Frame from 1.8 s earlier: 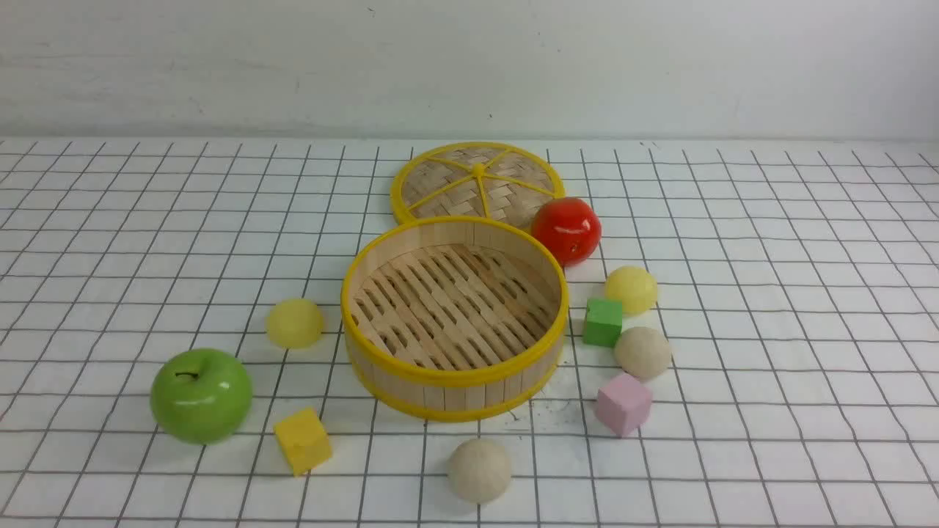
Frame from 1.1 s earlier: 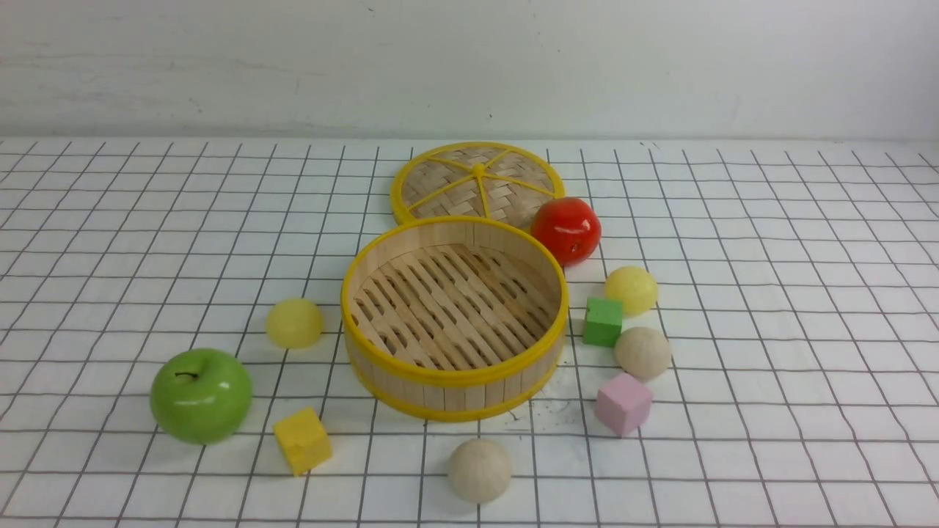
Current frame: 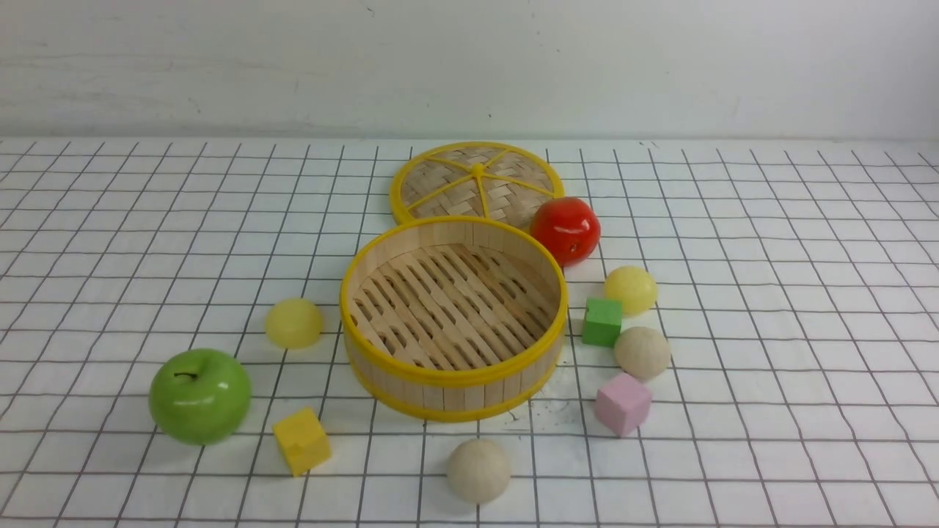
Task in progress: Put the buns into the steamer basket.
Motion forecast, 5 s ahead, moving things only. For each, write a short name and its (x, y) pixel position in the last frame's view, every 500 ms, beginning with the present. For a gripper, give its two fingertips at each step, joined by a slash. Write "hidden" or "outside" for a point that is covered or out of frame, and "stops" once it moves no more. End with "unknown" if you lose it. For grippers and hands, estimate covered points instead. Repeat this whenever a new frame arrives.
robot's left gripper: outside outside (4, 323)/(36, 300) (67, 271)/(103, 254) (141, 179)/(170, 164) (174, 302)/(204, 286) (192, 272)/(222, 261) (233, 235)/(261, 225) (264, 283)/(291, 277) (271, 300)/(299, 302) (284, 302)/(310, 303)

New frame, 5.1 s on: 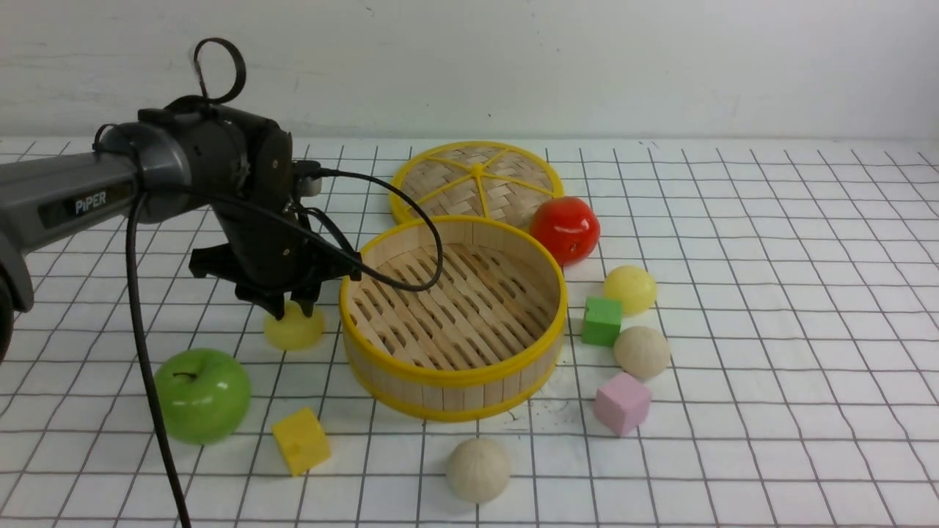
yellow bun: (295, 323) (295, 323) (296, 270) (389, 261) (399, 304) (408, 304) (406, 304) hidden hidden hidden hidden
robot's left gripper: (286, 307)/(312, 308) (300, 307)/(300, 307) (296, 251)/(296, 251) (388, 247)/(388, 247) (394, 288)/(399, 286) (340, 257)/(382, 249) (294, 241)/(345, 232) (469, 436)/(521, 463) (477, 438)/(524, 464) (465, 447)/(504, 466) (479, 441)/(509, 457)

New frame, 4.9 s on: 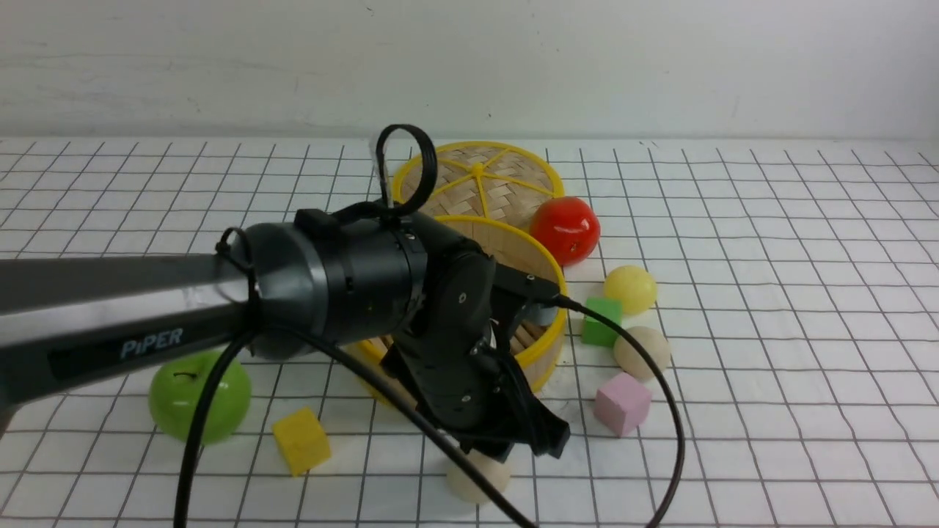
white bun: (478, 469) (478, 475) (490, 441) (482, 355) (473, 328) (468, 337) stops
robot's left gripper: (481, 436)/(512, 451) (479, 455)/(503, 468) (494, 426)/(497, 427) (507, 307)/(510, 308) (472, 311)/(479, 312) (458, 306)/(487, 313) (392, 164)/(399, 165) (185, 190)/(185, 190) (324, 363)/(324, 363) (350, 432)/(350, 432) (359, 417)/(359, 417)

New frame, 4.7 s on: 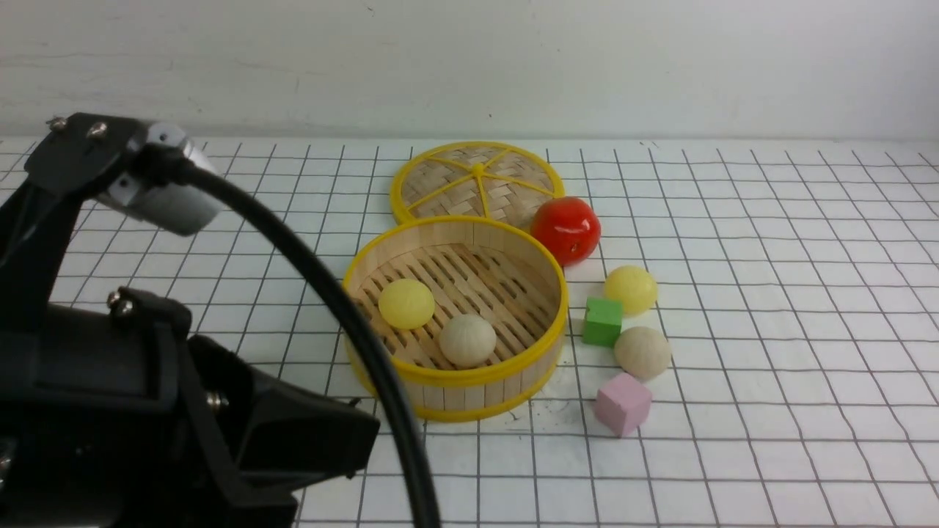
robot's left gripper: (353, 434)/(353, 434) (378, 319)/(378, 319) (130, 214)/(132, 214) outside outside outside stops

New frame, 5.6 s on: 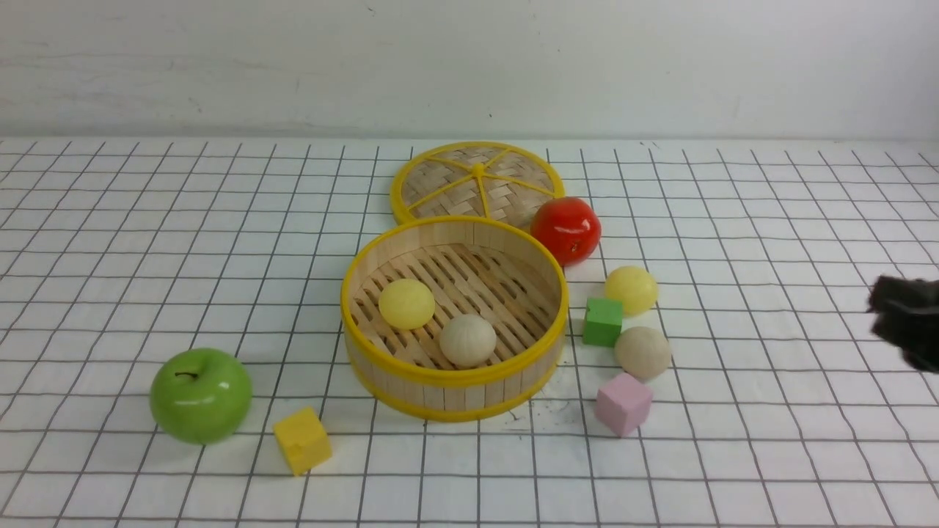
robot's right gripper: (866, 290)/(900, 295) (704, 364)/(734, 362) (698, 366)/(728, 364) (662, 305)/(690, 304) (672, 227)/(702, 227) (666, 258)/(696, 261) (706, 289)/(738, 288) (664, 249)/(695, 246) (628, 294)/(656, 291) (629, 301)/(656, 297) (628, 302)/(655, 298)

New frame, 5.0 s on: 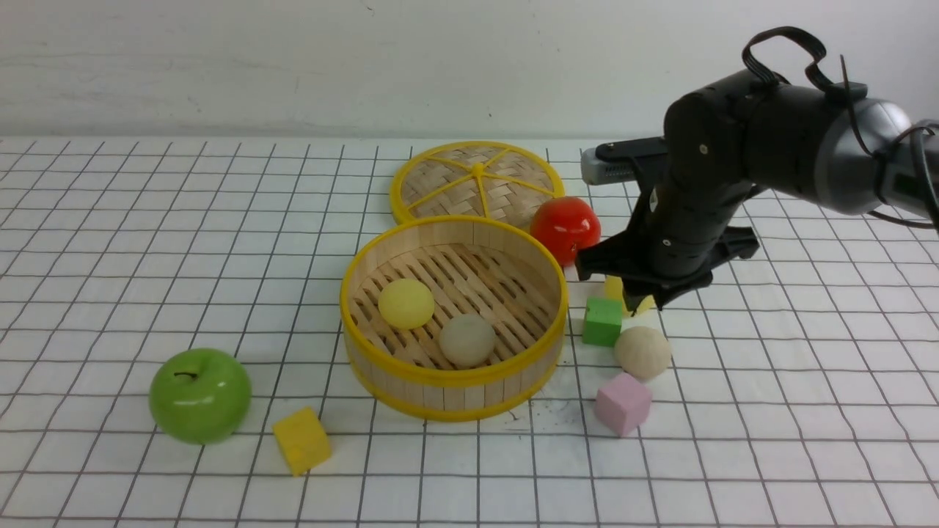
white bun: (643, 352) (644, 352) (640, 356) (646, 318) (626, 290) (564, 292) (503, 295) stops
robot's right gripper: (628, 302)/(655, 298) (642, 335)/(668, 331) (631, 347)/(651, 346) (652, 337)/(654, 336) (618, 239)/(620, 239) (508, 257)/(511, 257) (508, 280)/(537, 275) (641, 217)/(681, 211) (638, 268)/(660, 266) (615, 268)/(640, 269) (630, 290)/(636, 290)

